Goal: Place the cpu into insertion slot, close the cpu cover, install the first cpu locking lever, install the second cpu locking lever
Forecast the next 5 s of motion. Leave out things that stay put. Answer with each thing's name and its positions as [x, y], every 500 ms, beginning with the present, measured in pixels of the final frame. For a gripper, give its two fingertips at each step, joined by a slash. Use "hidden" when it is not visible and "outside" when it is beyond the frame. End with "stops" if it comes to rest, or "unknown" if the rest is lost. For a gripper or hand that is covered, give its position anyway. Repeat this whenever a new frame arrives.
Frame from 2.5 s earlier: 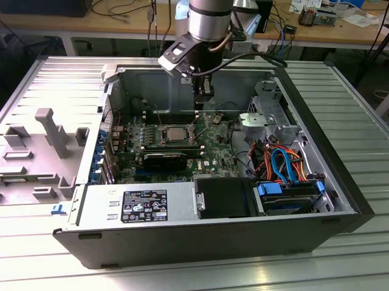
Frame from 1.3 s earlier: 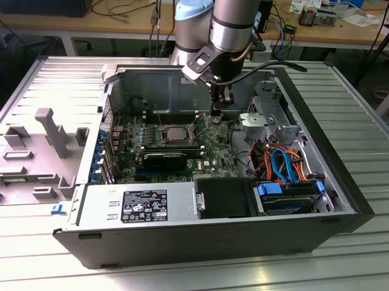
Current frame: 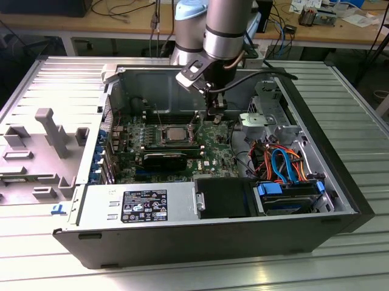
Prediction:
metal cpu locking lever: [199, 130] [196, 131] [193, 131] [190, 132] [187, 132] [184, 134] [180, 136] [177, 139] stops
gripper: [209, 119]/[209, 119] [204, 119]/[204, 119] [199, 120]/[199, 120] [195, 121]/[195, 121] [191, 125]/[191, 125] [181, 128]/[181, 128] [172, 131]/[172, 131] [171, 133]/[171, 133] [171, 134]/[171, 134] [171, 134]/[171, 134] [171, 129]/[171, 129]

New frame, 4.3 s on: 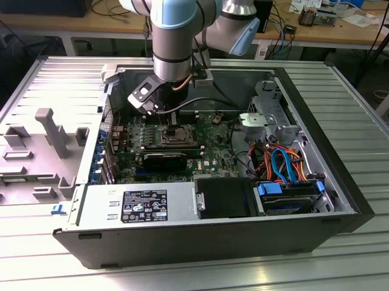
gripper: [171, 134]/[171, 134] [171, 131]/[171, 131] [171, 128]/[171, 128] [172, 126]/[172, 126] stops

